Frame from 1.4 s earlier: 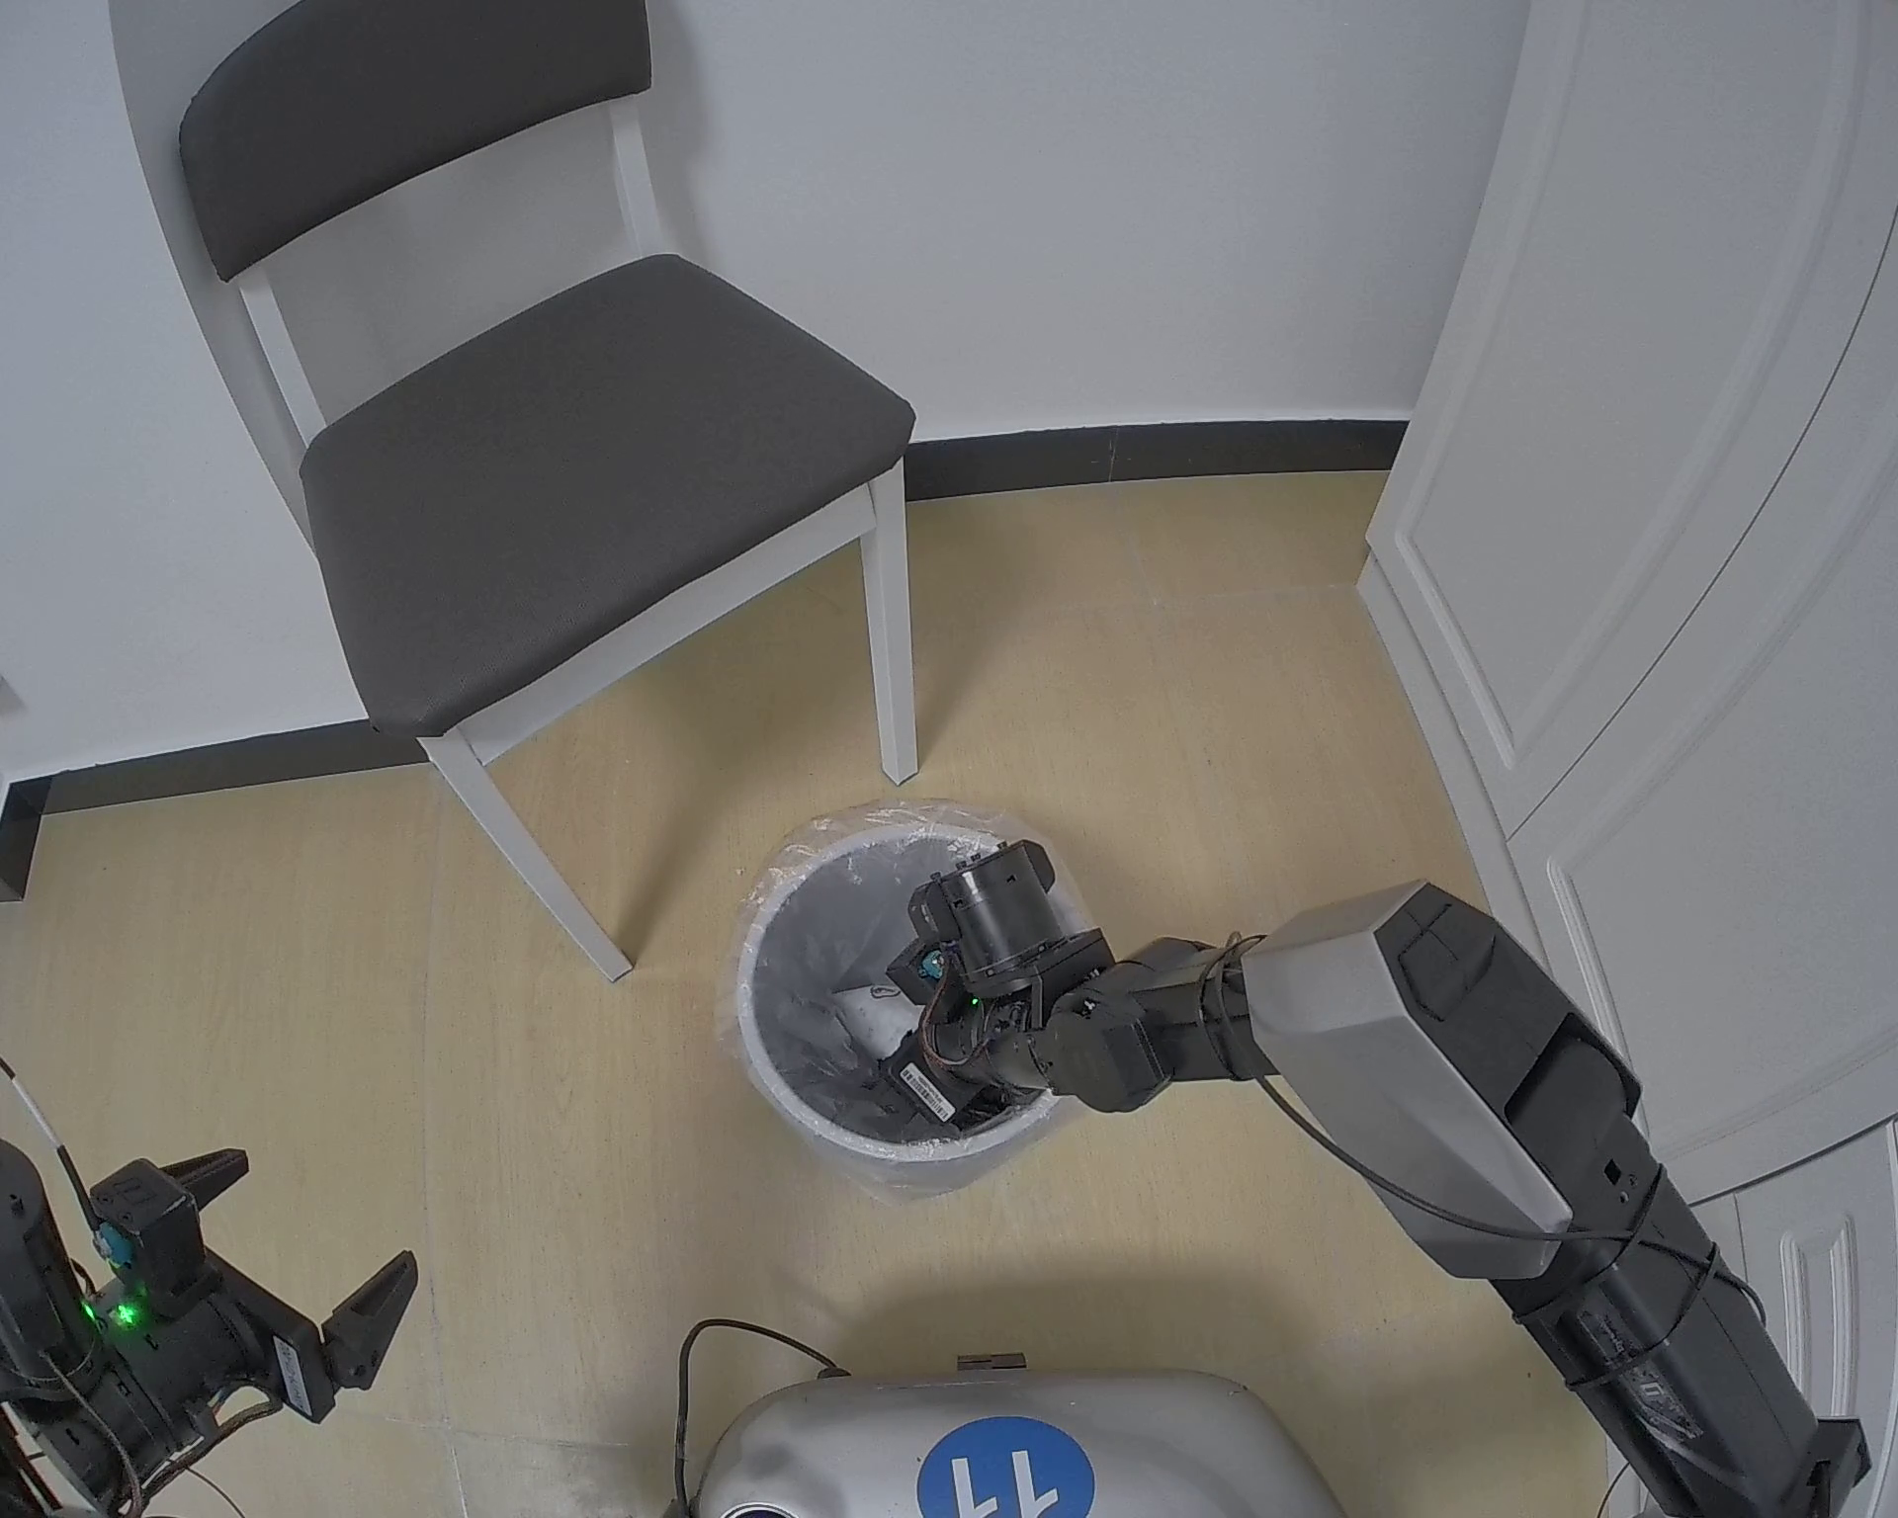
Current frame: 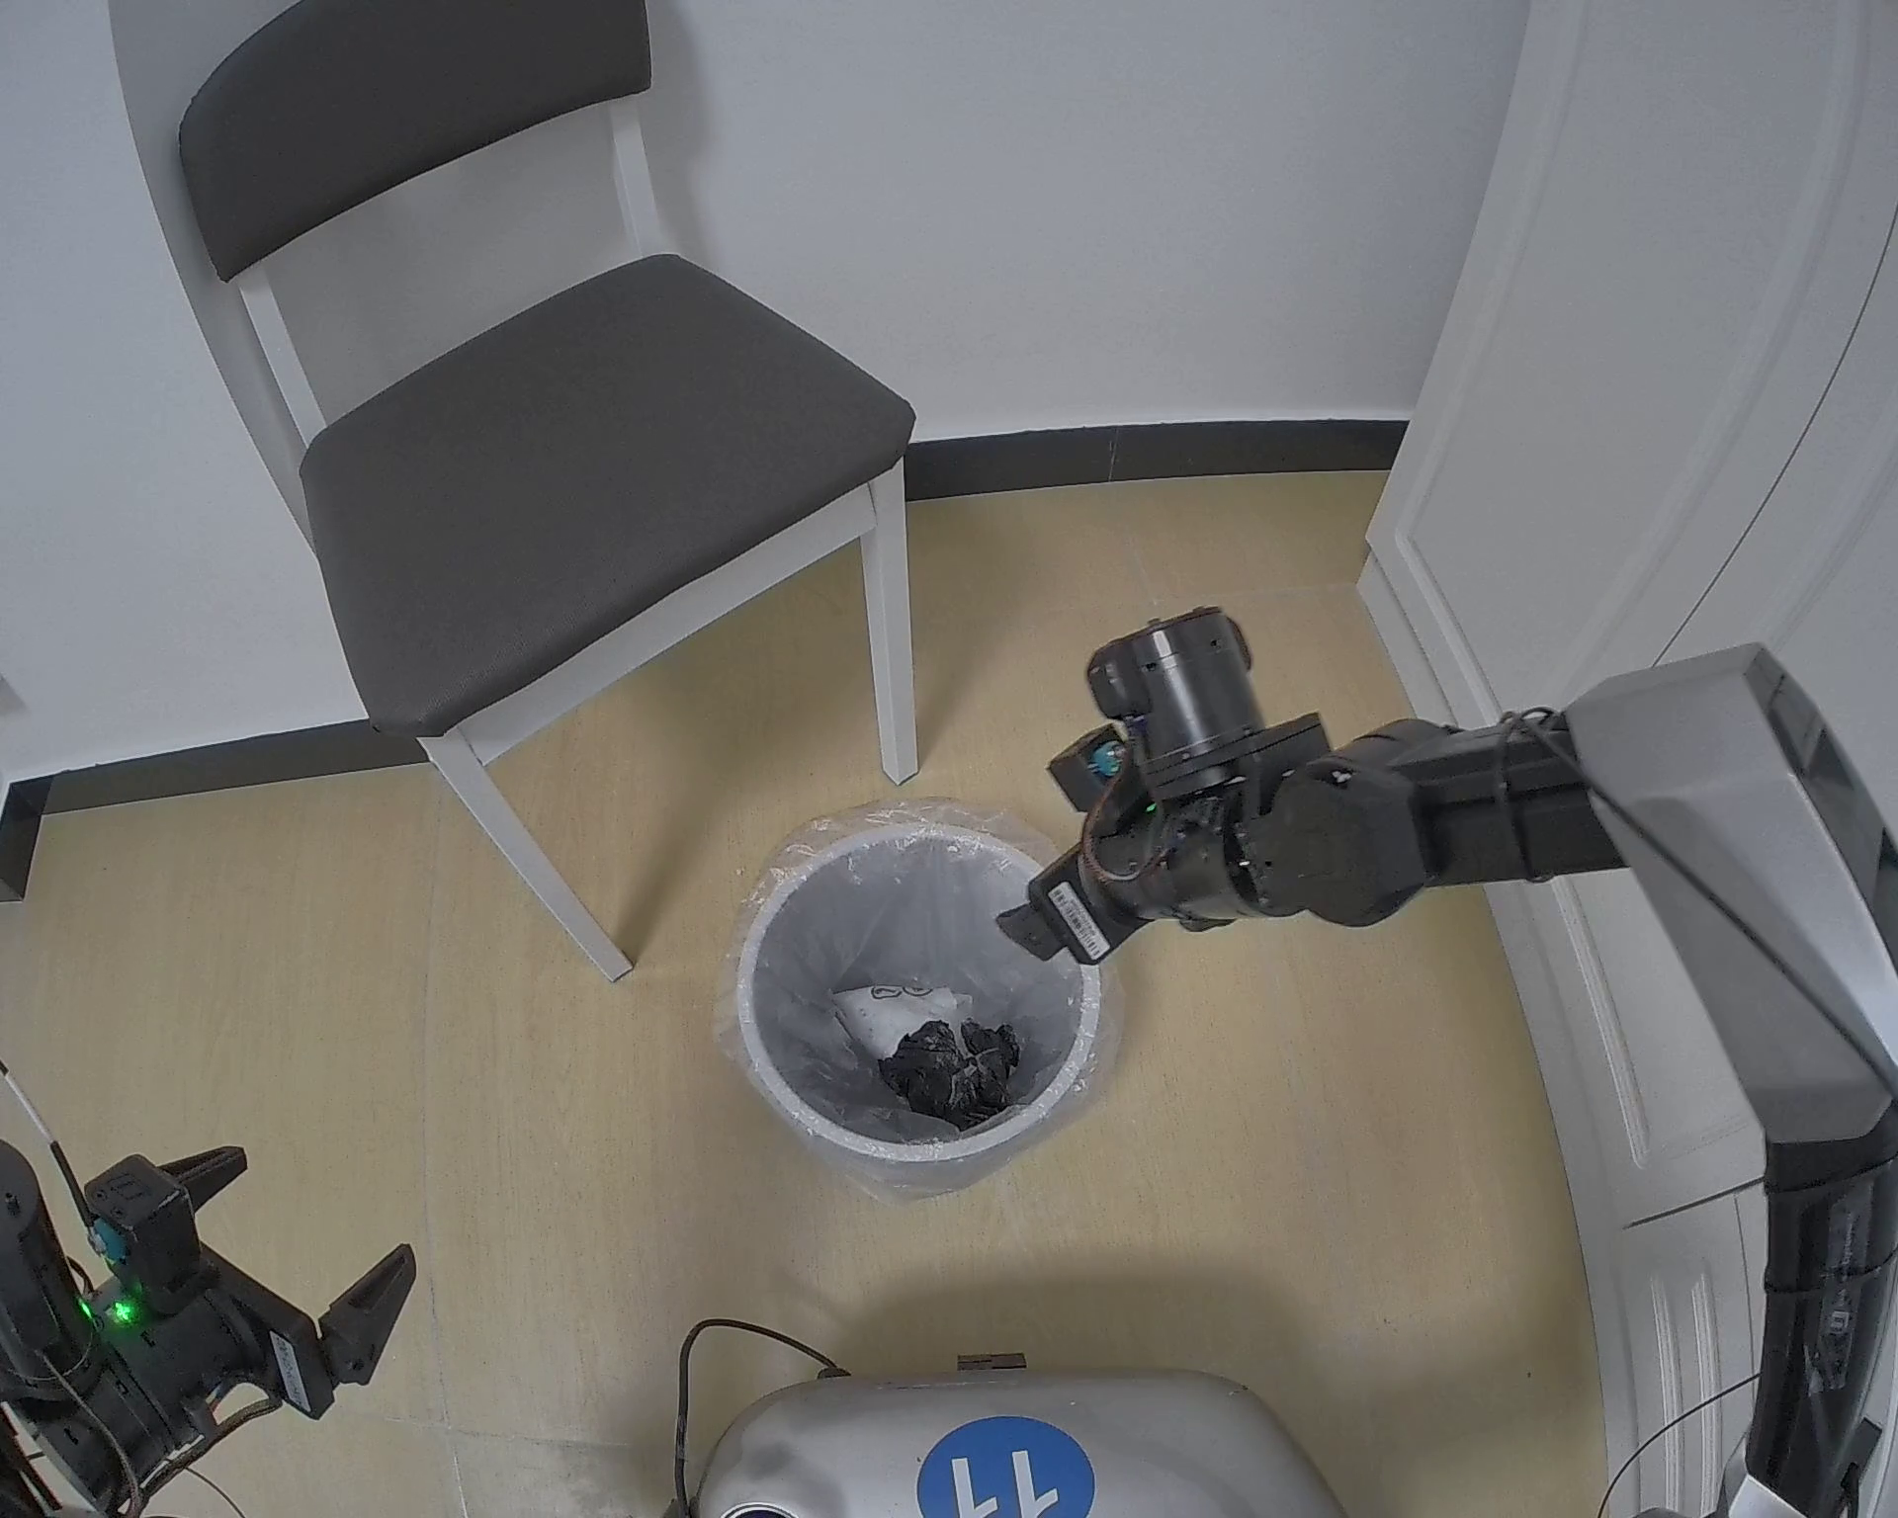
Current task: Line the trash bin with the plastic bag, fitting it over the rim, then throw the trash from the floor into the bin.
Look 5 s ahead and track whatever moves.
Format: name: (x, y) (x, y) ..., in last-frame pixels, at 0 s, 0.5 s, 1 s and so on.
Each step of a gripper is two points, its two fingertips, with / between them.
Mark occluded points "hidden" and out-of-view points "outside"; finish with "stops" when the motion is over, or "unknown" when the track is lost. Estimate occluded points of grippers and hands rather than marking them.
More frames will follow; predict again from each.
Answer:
robot's left gripper: (243, 1163)/(405, 1258) (238, 1156)/(399, 1248) (199, 1093)/(360, 1171) (130, 1009)/(284, 1055) (50, 981)/(187, 991) outside/(115, 953) outside/(12, 834) outside outside stops
robot's right gripper: (1013, 924)/(1130, 828) (1212, 840)/(1339, 774) (1387, 848)/(1503, 824) (1469, 896)/(1575, 893) (1482, 1016)/(1592, 1009) (1463, 1008)/(1581, 994) (1677, 852)/(1781, 856) (1815, 936)/outside outside outside outside

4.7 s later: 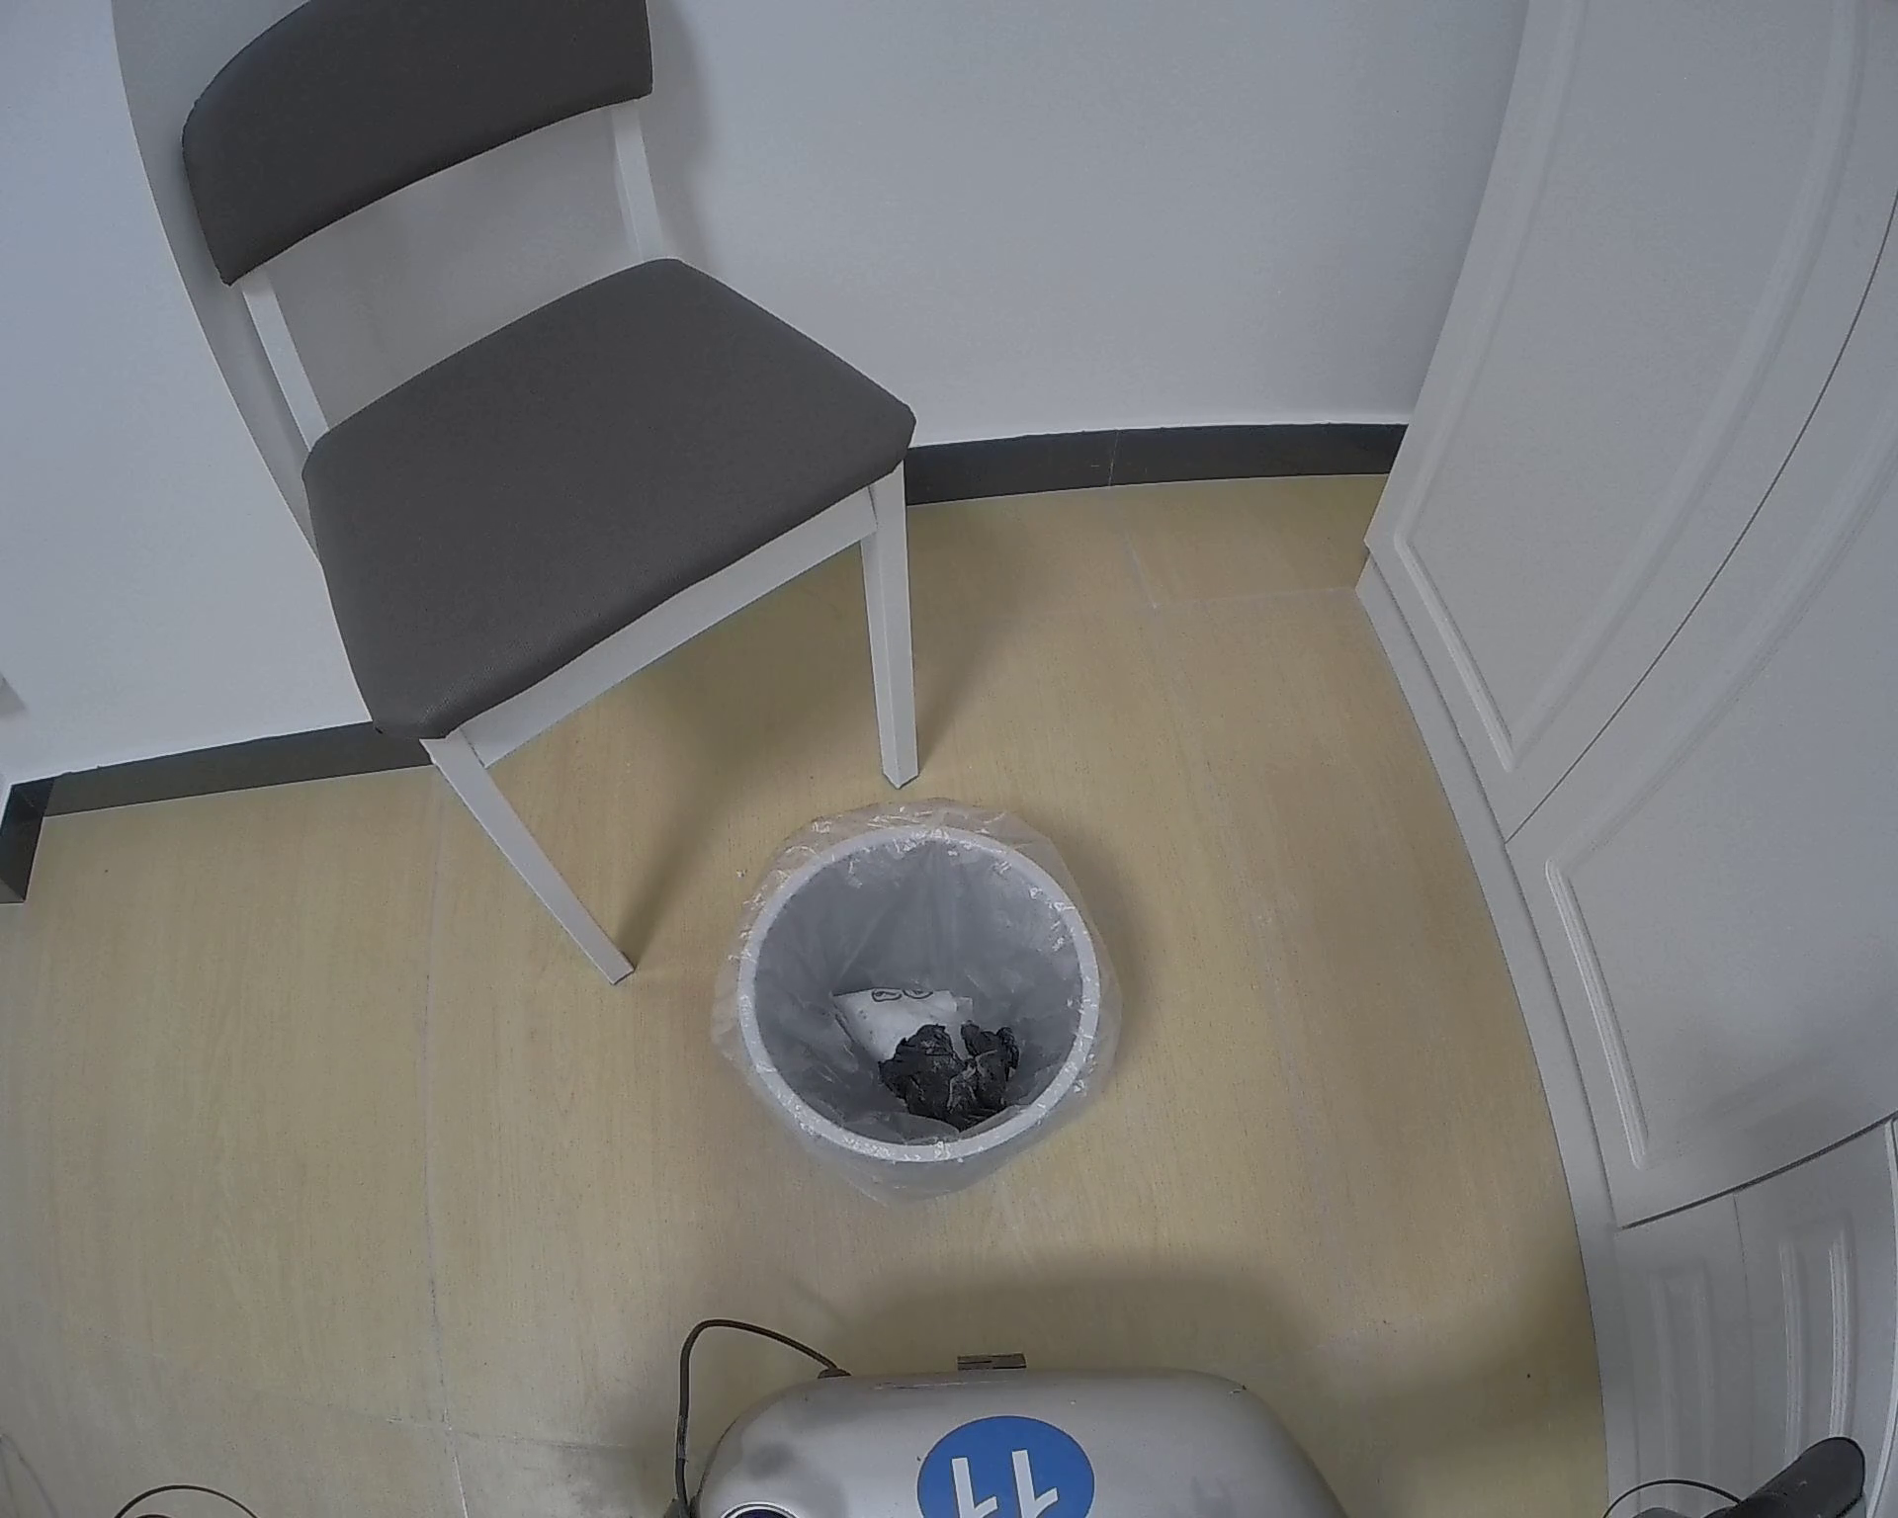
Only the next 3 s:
robot's left gripper: outside outside outside/(11, 1219) (37, 1260)/(162, 1303) (67, 1275)/(190, 1320) (76, 1273)/(203, 1328) (80, 1273)/(210, 1334)
robot's right gripper: outside (1866, 1219)/outside (1764, 1302)/outside (1761, 1304)/(1878, 1192) (1763, 1297)/(1866, 1219) stops

